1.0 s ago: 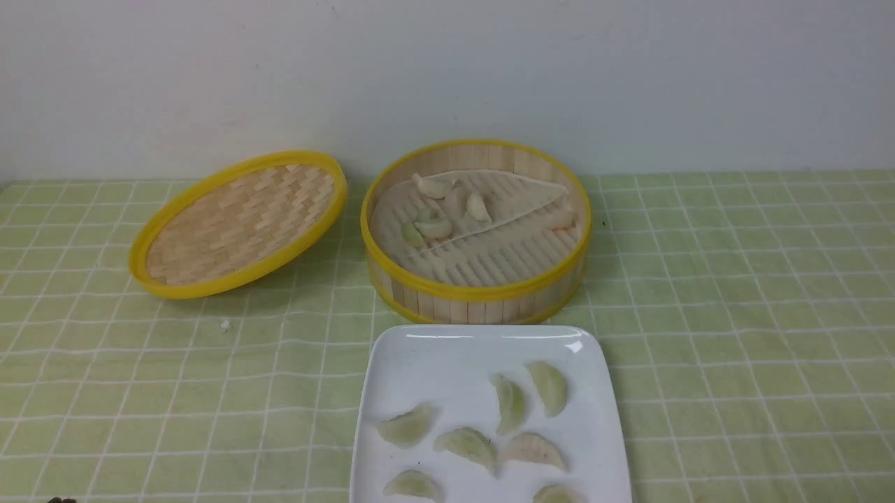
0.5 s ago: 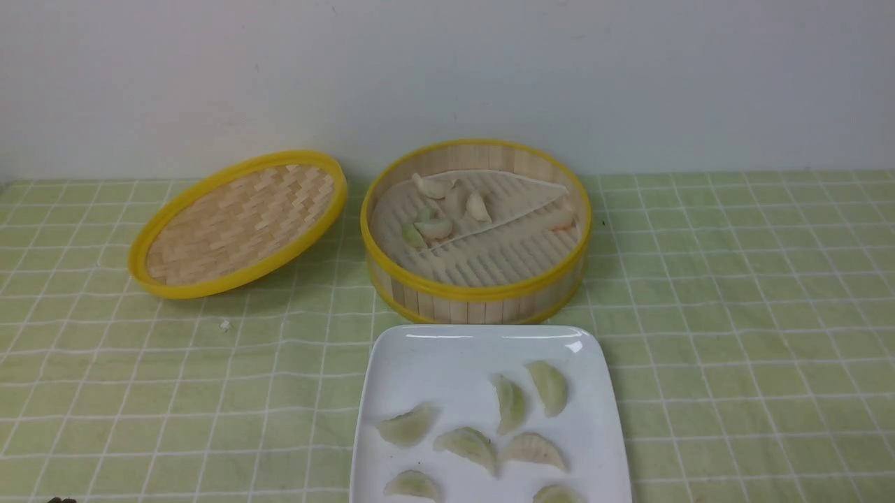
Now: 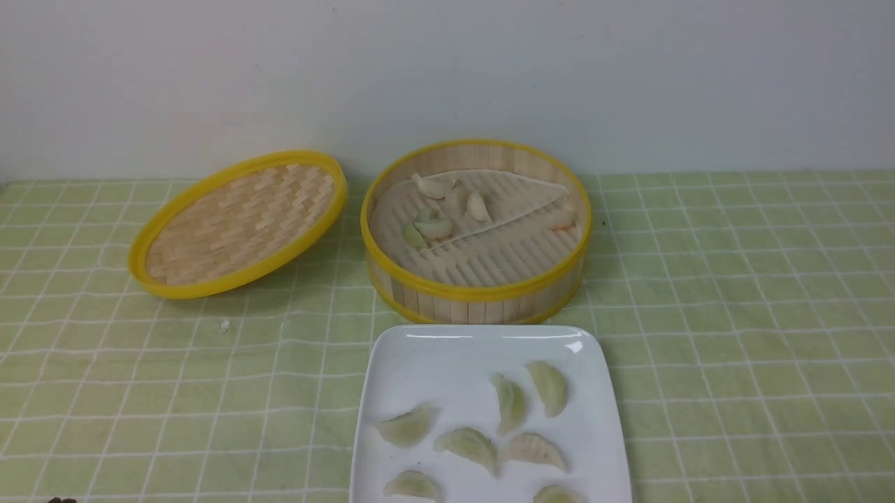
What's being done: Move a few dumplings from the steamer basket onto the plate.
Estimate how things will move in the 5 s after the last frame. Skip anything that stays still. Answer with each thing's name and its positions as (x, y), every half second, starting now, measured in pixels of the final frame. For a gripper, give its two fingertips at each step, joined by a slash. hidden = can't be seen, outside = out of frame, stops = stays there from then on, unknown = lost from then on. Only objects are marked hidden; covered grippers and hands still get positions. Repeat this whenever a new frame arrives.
pink dumpling: (559, 219) (559, 219) (559, 219) (559, 219) (559, 219) (559, 219) (559, 219) (564, 220) (546, 178) (511, 230) (478, 364)
robot's right gripper: outside outside outside (721, 127)/(721, 127) (549, 119)/(549, 119) (550, 222)/(563, 210) (542, 223)/(563, 197) (557, 229)/(572, 210) (526, 177)/(538, 168) (483, 255)/(499, 249) (439, 367)/(466, 354)

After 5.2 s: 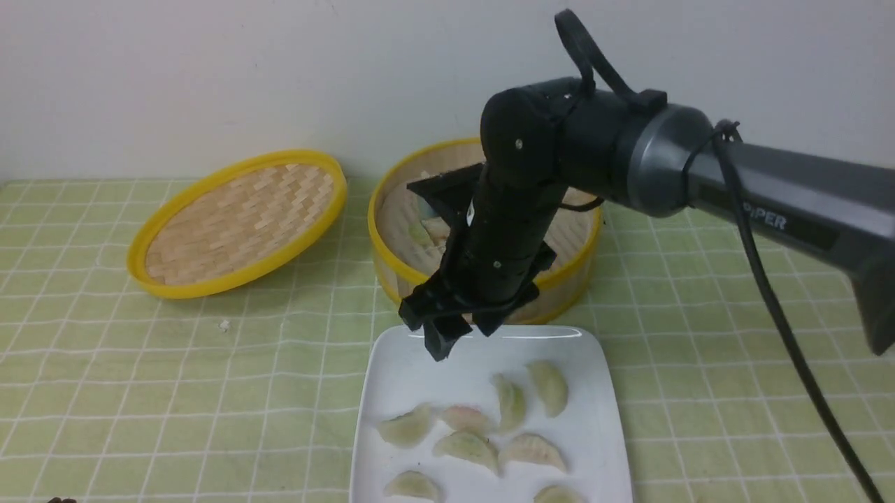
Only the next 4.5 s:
robot's right gripper: (438, 351)/(480, 332) (551, 100)/(552, 99) outside outside outside outside outside stops

